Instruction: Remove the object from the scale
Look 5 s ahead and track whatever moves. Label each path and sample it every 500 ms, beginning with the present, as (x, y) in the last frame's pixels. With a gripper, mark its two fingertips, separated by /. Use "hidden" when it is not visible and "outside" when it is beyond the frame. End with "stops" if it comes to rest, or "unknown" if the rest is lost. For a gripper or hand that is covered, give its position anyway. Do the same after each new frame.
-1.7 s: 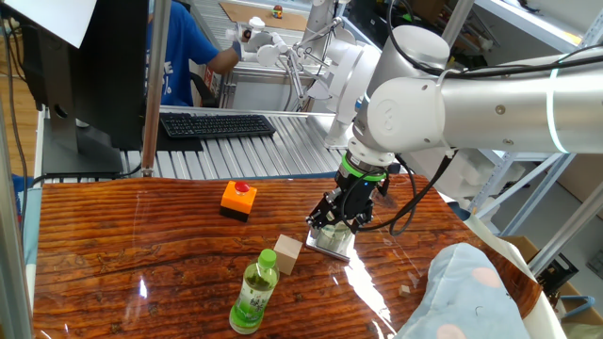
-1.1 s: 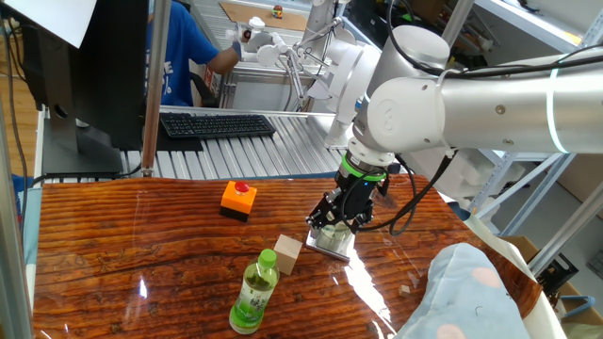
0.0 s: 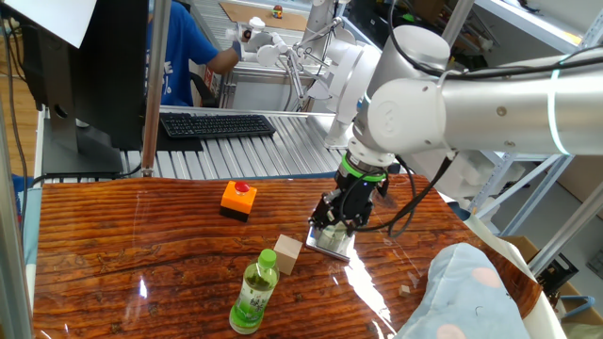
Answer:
gripper: (313, 237)/(348, 235) (320, 239)/(340, 241) (329, 240)/(330, 240) (329, 240)/(329, 240) (329, 240)/(329, 240) (329, 240)/(329, 240) (329, 240)/(329, 240) (330, 240)/(330, 240) (329, 228)/(329, 228) (331, 209)/(331, 209) (332, 197)/(332, 197)

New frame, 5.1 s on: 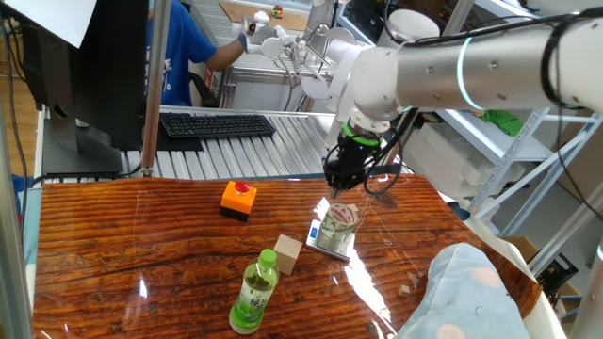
gripper: (331, 198)/(331, 198) (333, 201)/(333, 201) (336, 196)/(336, 196) (340, 194)/(340, 194) (344, 196)/(344, 196) (344, 195)/(344, 195) (344, 196)/(344, 196) (343, 195)/(343, 195) (343, 192)/(343, 192) (338, 172)/(338, 172) (346, 172)/(346, 172)

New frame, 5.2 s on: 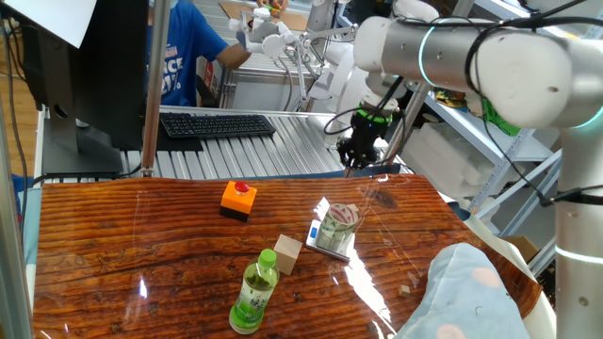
gripper: (346, 184)/(346, 184) (345, 191)/(345, 191) (341, 200)/(341, 200) (337, 201)/(337, 201) (337, 202)/(337, 202) (333, 202)/(333, 202) (332, 202)/(332, 202) (330, 202)/(330, 202) (331, 204)/(331, 204) (328, 203)/(330, 204) (324, 203)/(331, 206)

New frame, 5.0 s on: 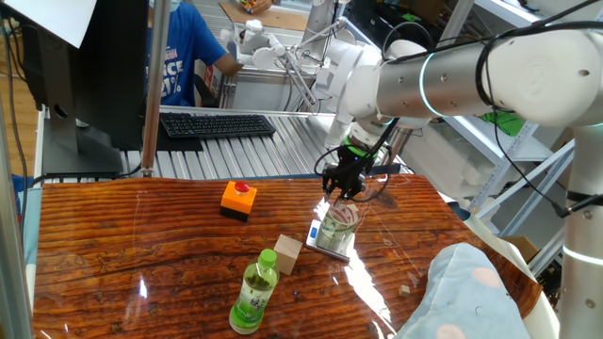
roll of clear tape: (338, 222) (338, 222) (338, 222) (338, 222) (339, 221) (341, 219) (338, 212) (329, 207) (319, 204) (306, 202) (298, 202)
gripper: (325, 203)/(331, 206) (323, 204)/(330, 207) (321, 209)/(328, 211) (322, 210)/(328, 212) (325, 211)/(327, 211) (328, 208)/(329, 209) (325, 202)/(326, 203) (316, 198)/(317, 198) (304, 190)/(305, 191) (292, 189)/(294, 190) (285, 189)/(286, 190)

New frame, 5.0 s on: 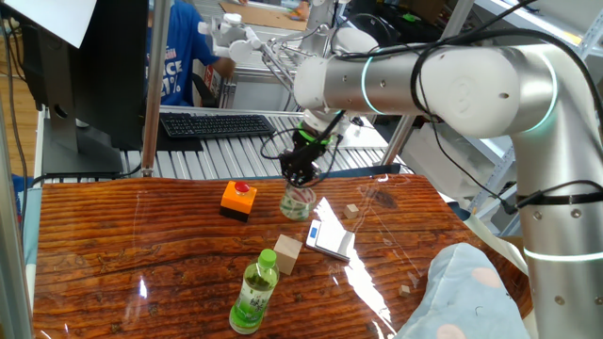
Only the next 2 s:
gripper: (286, 189)/(287, 190) (279, 187)/(280, 188) (277, 191)/(278, 192) (276, 189)/(280, 192) (278, 178)/(295, 188)

